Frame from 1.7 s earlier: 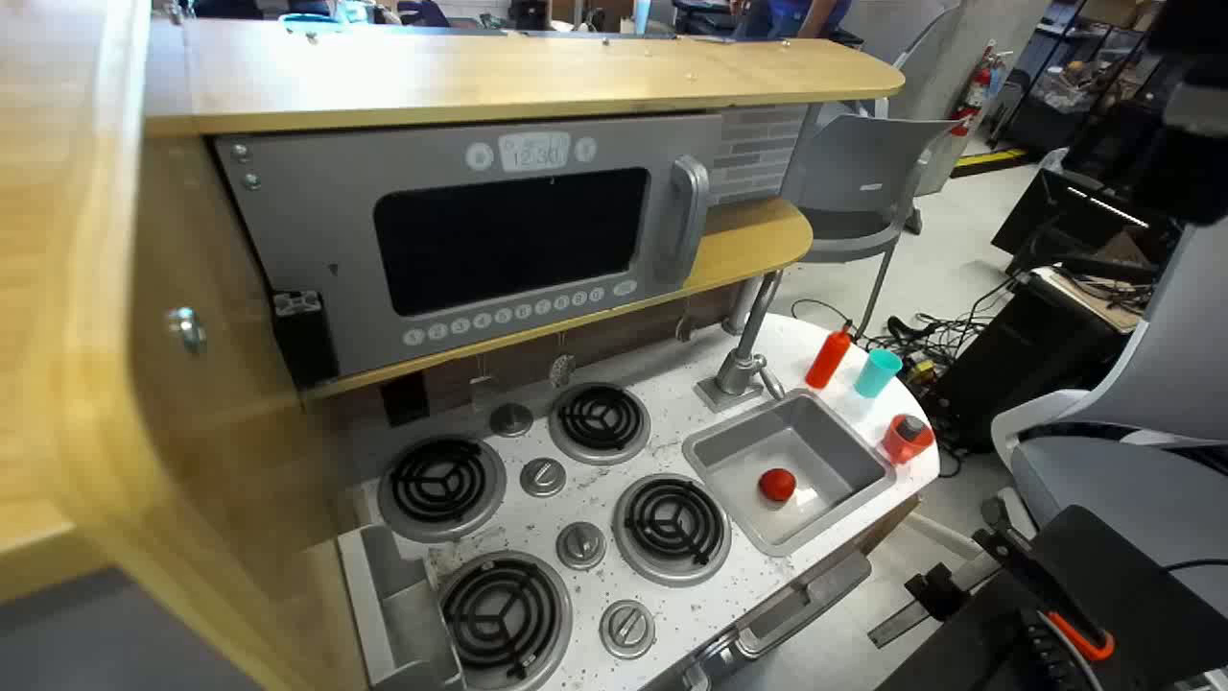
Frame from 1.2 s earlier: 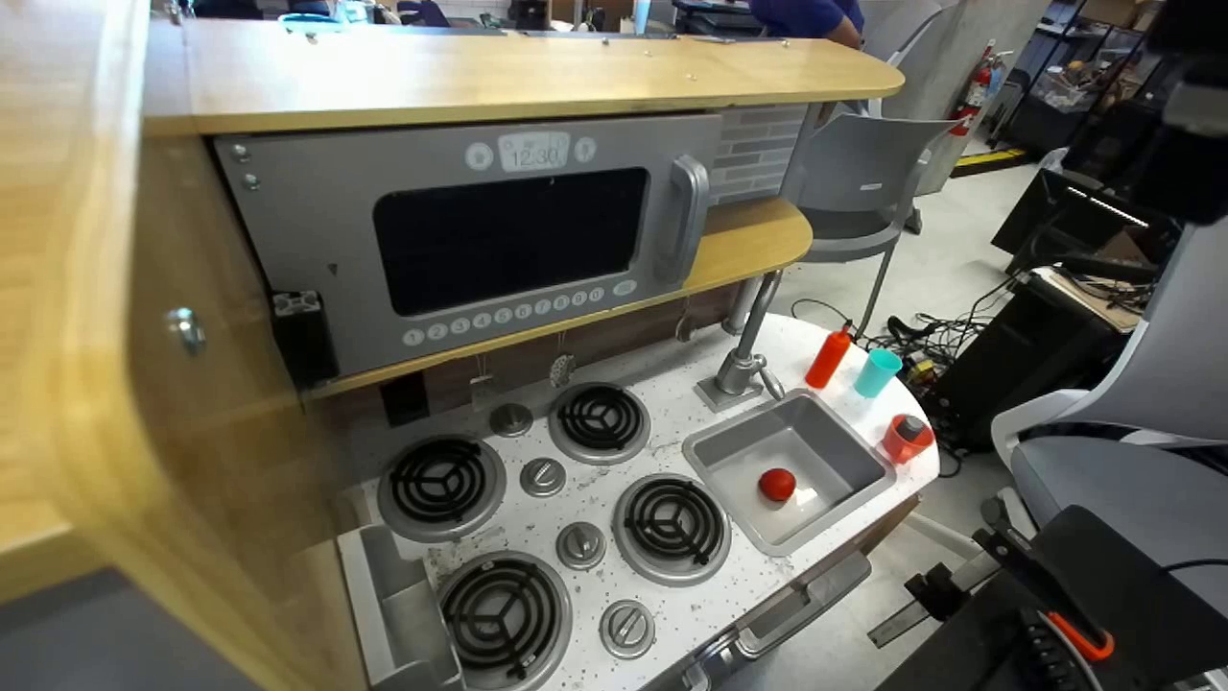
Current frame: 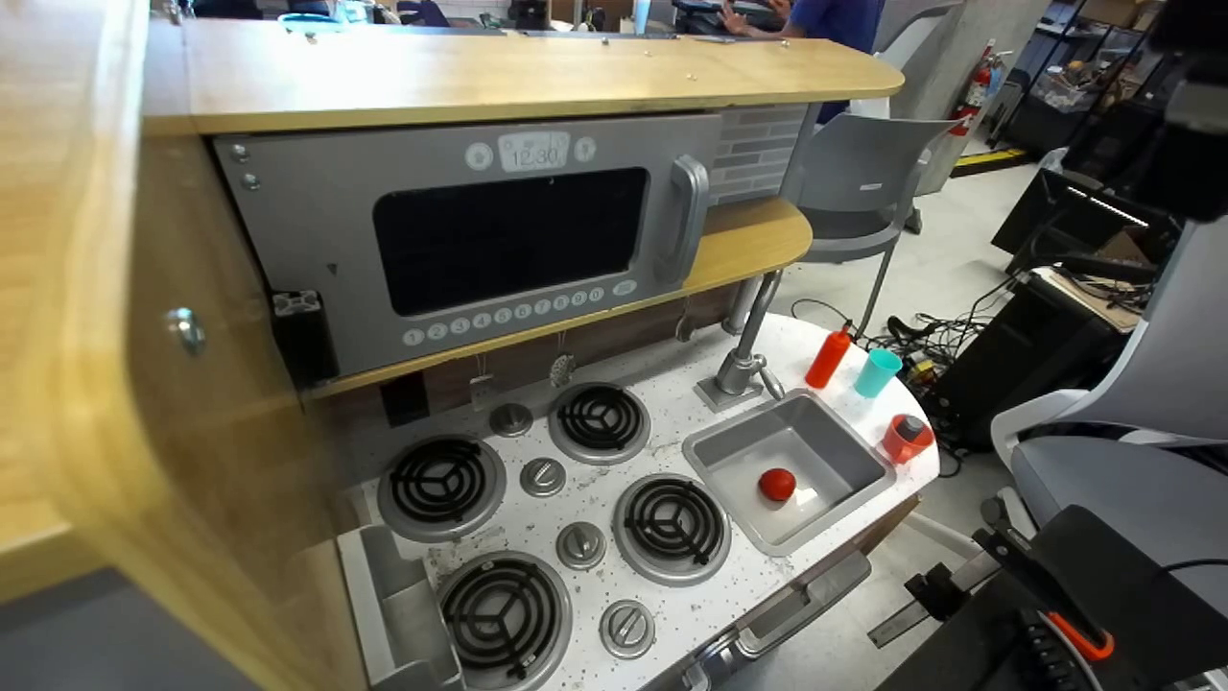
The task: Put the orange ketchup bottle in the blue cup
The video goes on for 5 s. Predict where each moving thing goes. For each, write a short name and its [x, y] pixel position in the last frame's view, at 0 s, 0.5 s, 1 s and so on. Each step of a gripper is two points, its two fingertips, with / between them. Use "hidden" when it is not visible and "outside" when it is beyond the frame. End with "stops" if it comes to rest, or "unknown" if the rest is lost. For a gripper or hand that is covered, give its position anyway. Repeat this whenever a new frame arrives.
gripper: outside/[1179, 196] outside outside [1124, 133]/[1103, 149] [1026, 190]/[1003, 207] [975, 243]/[951, 261] [939, 278]/[916, 299] [921, 310]/[900, 334] [895, 315]/[876, 341] [878, 311]/[859, 336] [858, 320]/[841, 348]

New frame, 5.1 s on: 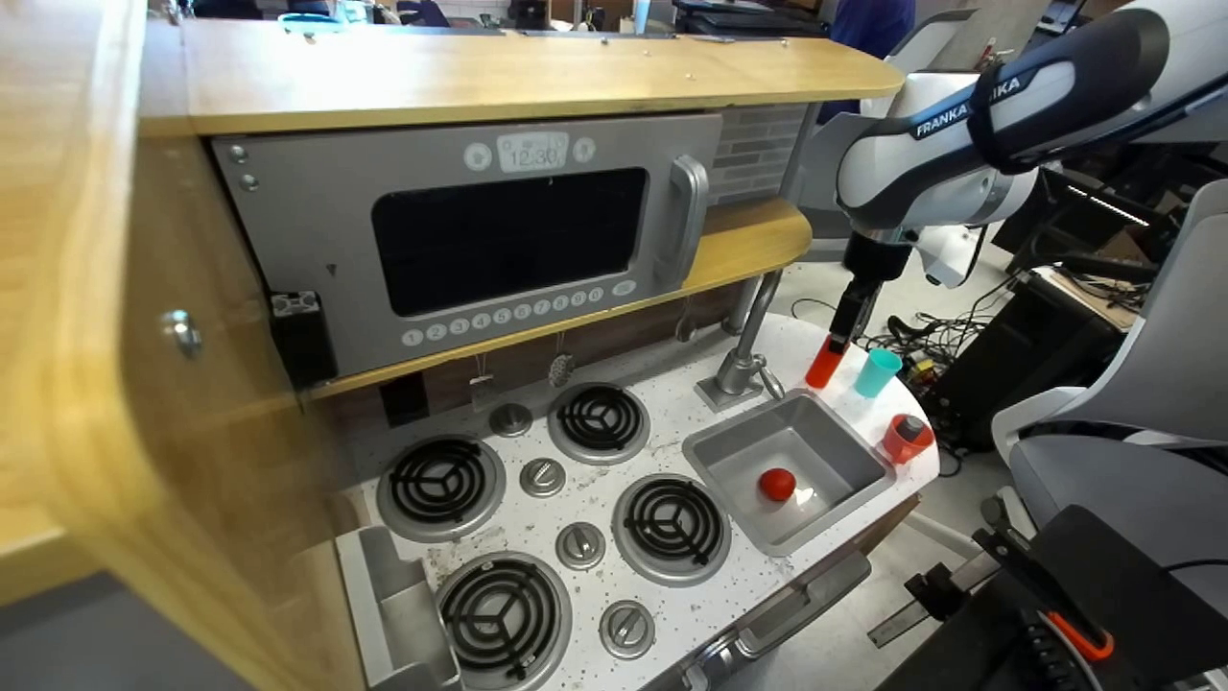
orange ketchup bottle: [829, 357] [829, 357] [830, 356] [852, 332] [897, 281] [917, 267] [917, 302] [920, 321] [911, 331] [901, 335] [887, 349]
gripper: [855, 322]/[838, 350] [850, 327]/[834, 355] [844, 342]/[833, 361] [849, 334]/[842, 346] [906, 268]/[898, 280] [935, 253]/[926, 263] [933, 289]/[923, 298] [937, 311]/[925, 319] [928, 323]/[916, 331] [916, 324]/[904, 333] [917, 323]/[898, 335]

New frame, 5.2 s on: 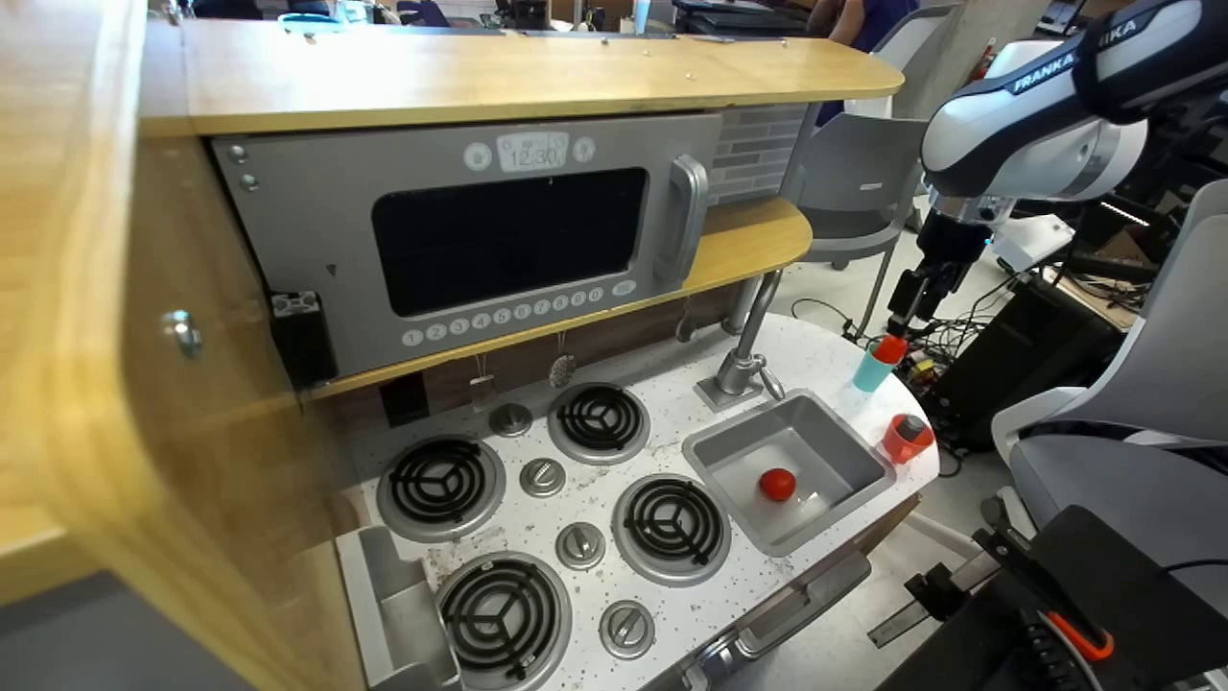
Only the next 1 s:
gripper: [923, 318]/[897, 334] [951, 295]/[920, 314] [1022, 256]/[992, 274]

